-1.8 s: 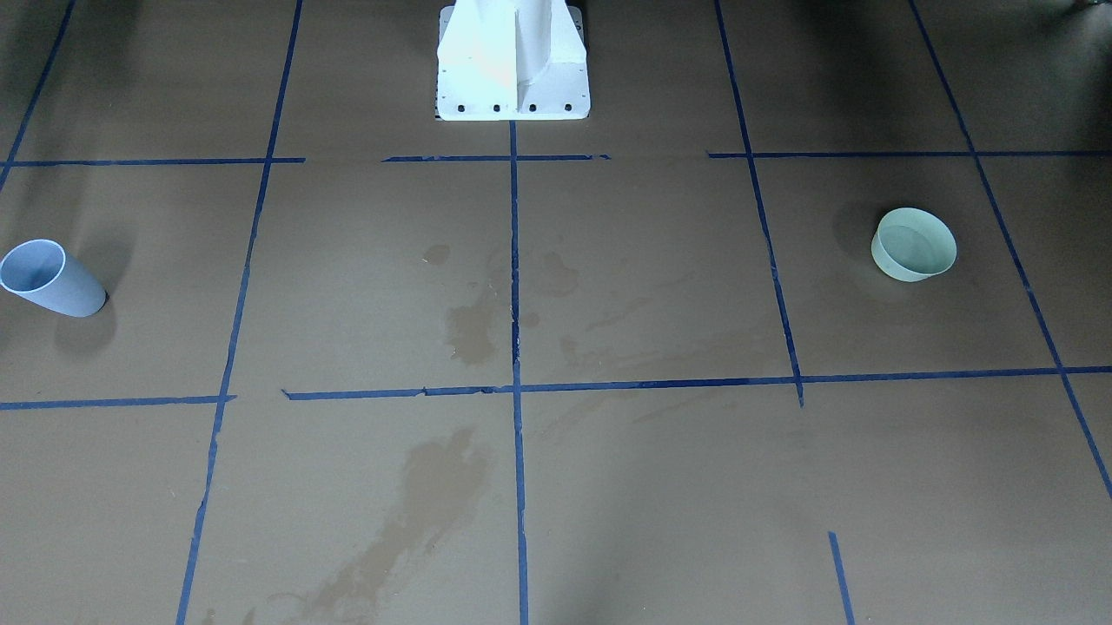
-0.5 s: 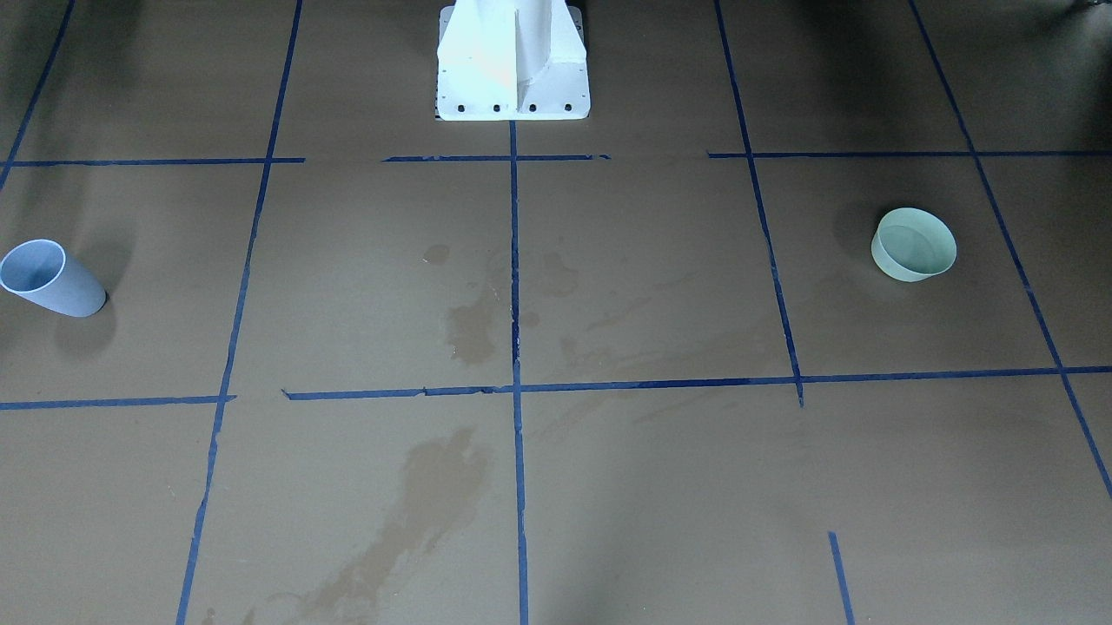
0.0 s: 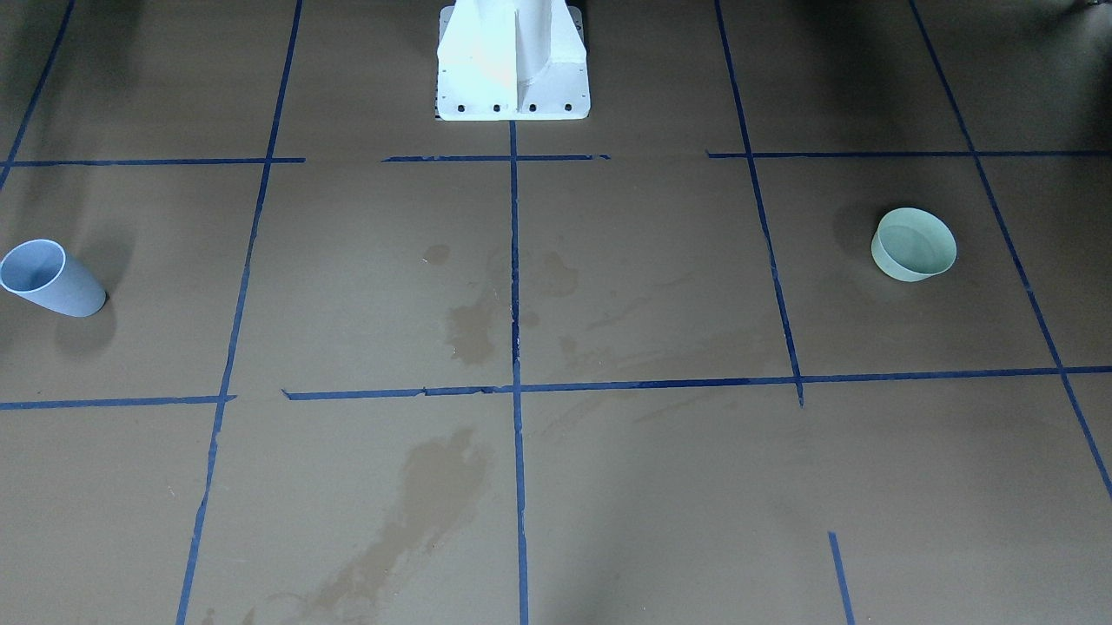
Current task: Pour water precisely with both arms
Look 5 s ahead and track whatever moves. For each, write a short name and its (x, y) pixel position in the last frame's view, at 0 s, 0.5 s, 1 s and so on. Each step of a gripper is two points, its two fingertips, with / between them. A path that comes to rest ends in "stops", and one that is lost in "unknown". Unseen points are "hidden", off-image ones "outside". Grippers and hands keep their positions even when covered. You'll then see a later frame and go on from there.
pale green bowl: (914, 245) (914, 245) (914, 245) (914, 245) (914, 245) (914, 245) (844, 245) (759, 242) (648, 232) (582, 238) (547, 256)
robot's left gripper: outside/(1084, 169) (1050, 217)/(994, 211) (988, 235)/(935, 234) (974, 244)/(924, 245) (955, 247)/(936, 248) (942, 248)/(938, 248) (889, 248)/(888, 248) (755, 245)/(753, 245) (635, 236)/(634, 236) (576, 255)/(575, 255) (561, 267)/(560, 267)

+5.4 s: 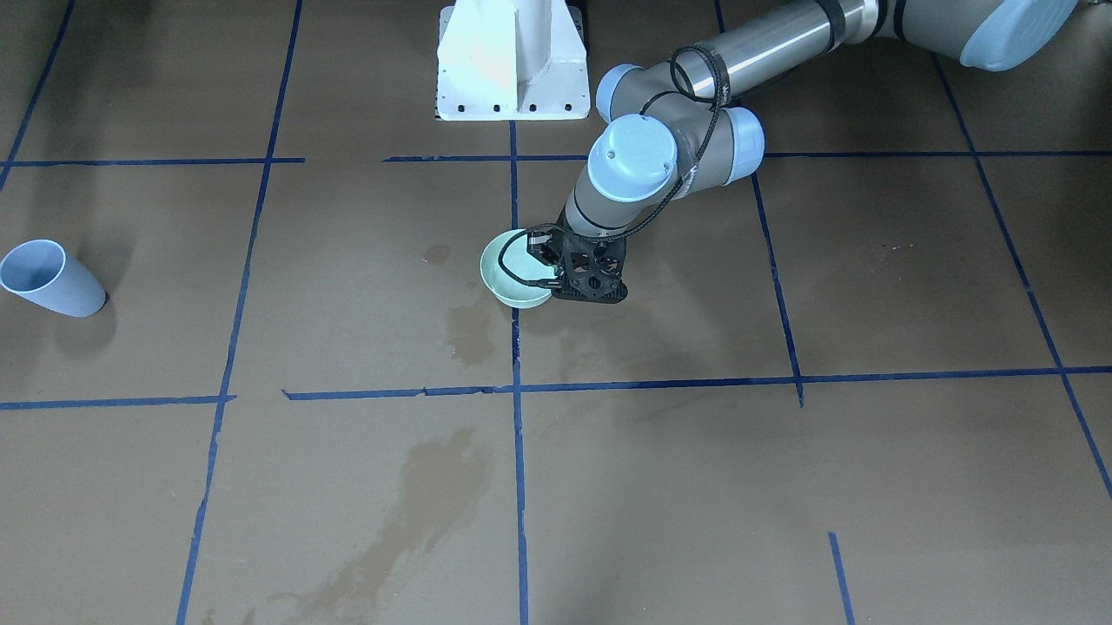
robot's left gripper: (557, 273)/(555, 273) (547, 274)/(545, 273) (552, 275)/(532, 272) (559, 264)/(502, 252) (562, 248)/(504, 236) (564, 247)/(504, 234) (562, 240)/(501, 229) (566, 236)/(505, 225) (566, 237)/(504, 226) (574, 235)/(512, 224) (578, 234)/(516, 223)
robot's right gripper: outside outside outside outside outside (25, 208)/outside (69, 219)/(3, 230) (71, 231)/(1, 235) (71, 243)/(0, 242) (93, 252)/(25, 251) (96, 263)/(27, 262)

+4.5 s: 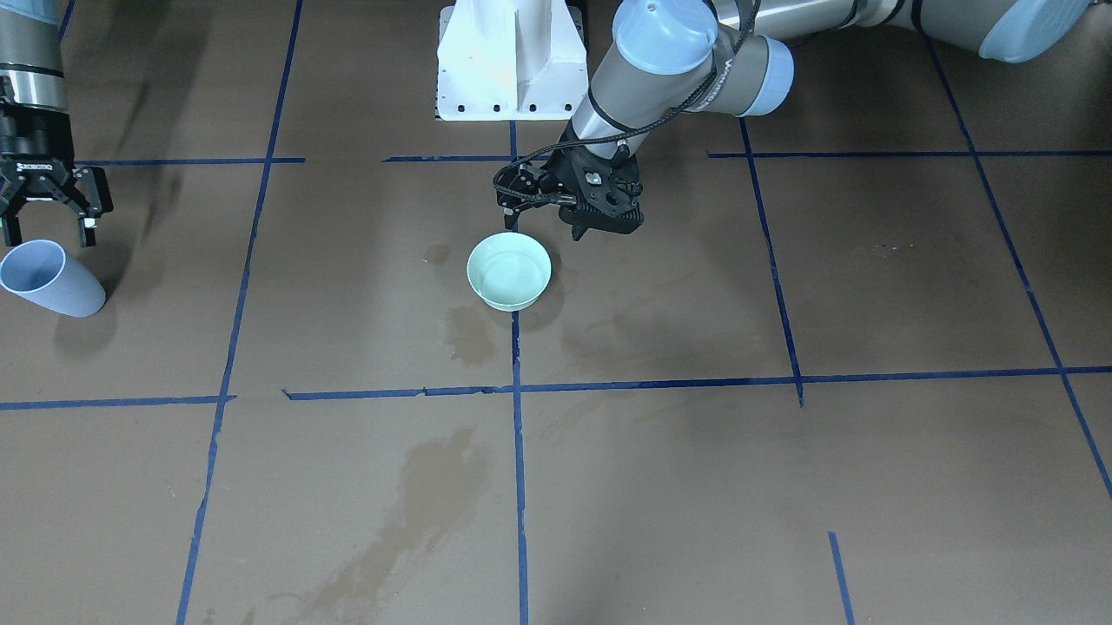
light blue cup: (52, 278) (52, 278) (52, 278) (52, 278) (52, 278) (52, 278) (52, 278) (58, 282) (68, 289) (78, 296) (148, 286)
robot's left gripper: (574, 235)/(513, 224) (578, 234)/(517, 223) (578, 233)/(517, 222) (577, 231)/(516, 219) (577, 230)/(515, 218) (577, 228)/(516, 216) (579, 227)/(517, 214) (578, 224)/(516, 211) (580, 224)/(518, 211) (579, 222)/(518, 209) (589, 218)/(528, 205)
robot's right gripper: (93, 253)/(25, 252) (96, 264)/(28, 262) (97, 273)/(30, 273) (93, 282)/(27, 281) (103, 285)/(37, 285) (105, 287)/(39, 287) (100, 290)/(33, 290) (99, 298)/(32, 297) (92, 303)/(29, 301) (117, 318)/(55, 320) (237, 327)/(175, 338)

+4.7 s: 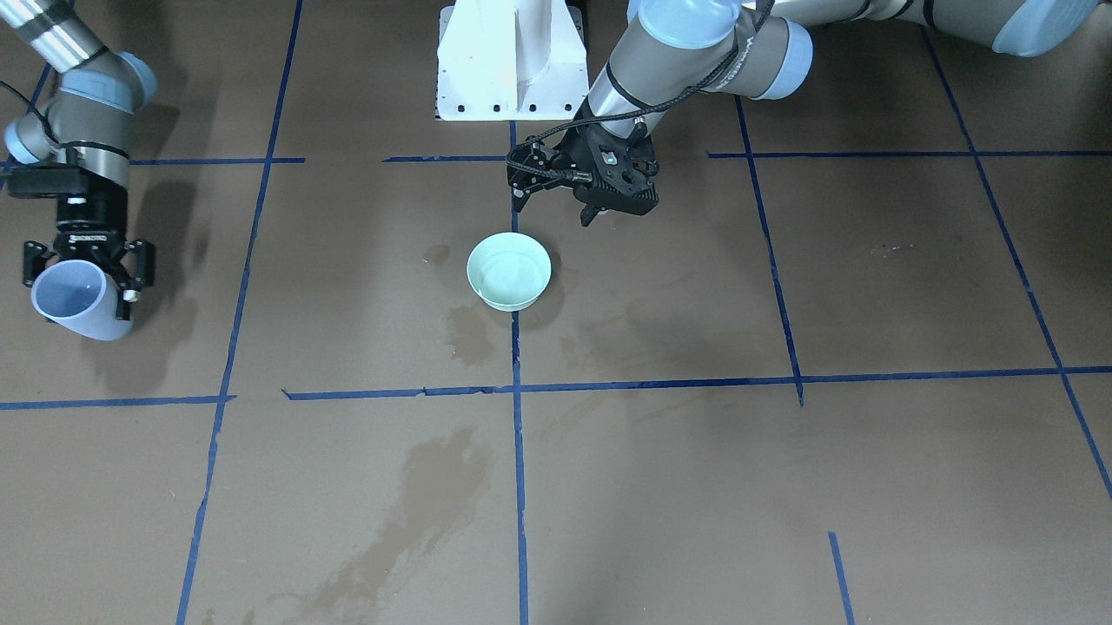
light blue cup: (82, 299) (194, 277) (307, 256) (390, 241) (407, 242) (425, 243) (437, 244) stops
robot's left gripper: (580, 222)/(519, 209) (594, 218)/(534, 205) (601, 220)/(540, 207) (623, 223)/(562, 212) (634, 221)/(574, 209) (638, 216)/(577, 204) (642, 210)/(581, 196) (641, 203)/(580, 190) (641, 202)/(580, 189) (649, 205)/(590, 194) (654, 201)/(594, 189)
robot's right gripper: (161, 325)/(99, 330) (287, 325)/(225, 337) (383, 272)/(321, 280) (428, 256)/(371, 263) (461, 249)/(407, 254) (466, 256)/(417, 257) (457, 264)/(418, 259) (450, 267)/(420, 261) stops

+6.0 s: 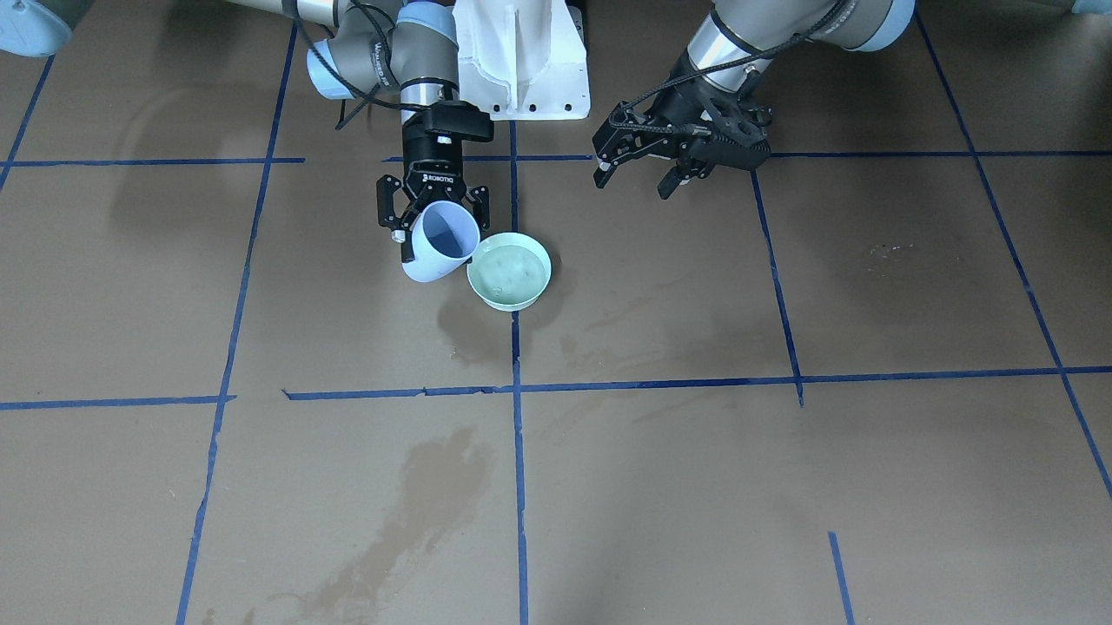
light blue cup: (440, 241) (360, 245) (280, 248) (200, 252) (107, 271) (66, 286) (56, 298) stops
robot's right gripper: (463, 261)/(410, 260) (419, 261)/(361, 262) (323, 275)/(264, 273) (210, 279)/(152, 276) (120, 300)/(64, 294) (86, 311)/(30, 307) (92, 323)/(36, 318) (80, 320)/(27, 318) (82, 315)/(19, 313) (66, 306)/(1, 306) (47, 295)/outside

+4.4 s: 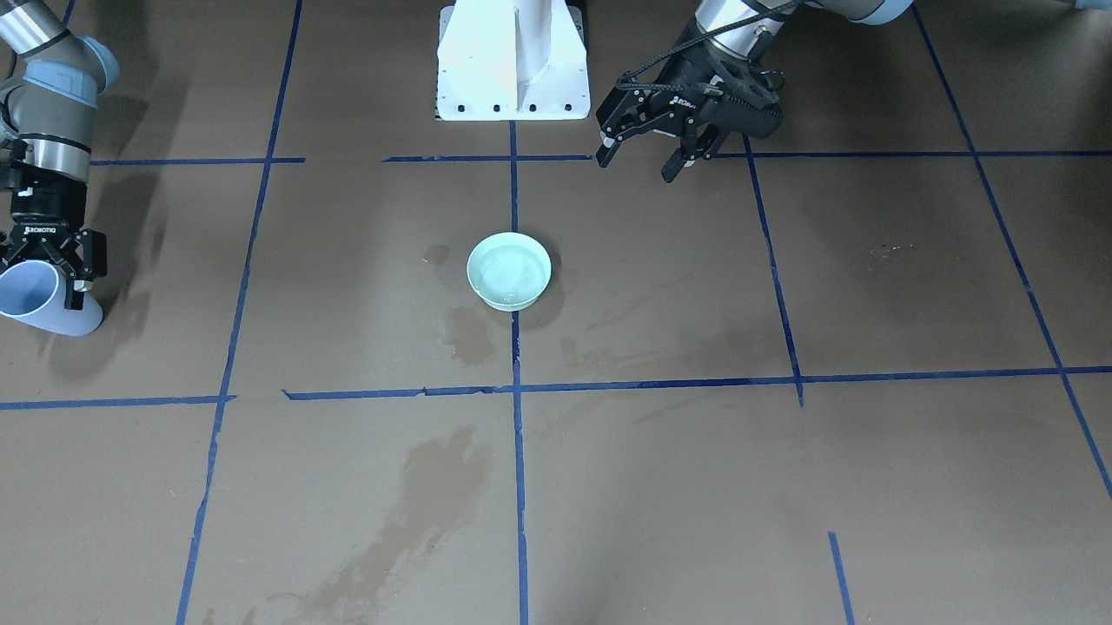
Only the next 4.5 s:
robot's left gripper: (661, 180)/(601, 165) (661, 180)/(601, 165) (659, 179)/(599, 166) (634, 202)/(576, 193) (597, 234)/(539, 231) (583, 256)/(527, 257) (579, 265)/(522, 267) (572, 260)/(516, 263) (551, 263)/(532, 264) (549, 262)/(547, 262)
robot's right gripper: (73, 309)/(9, 309) (49, 298)/outside (28, 287)/outside outside outside outside outside stops

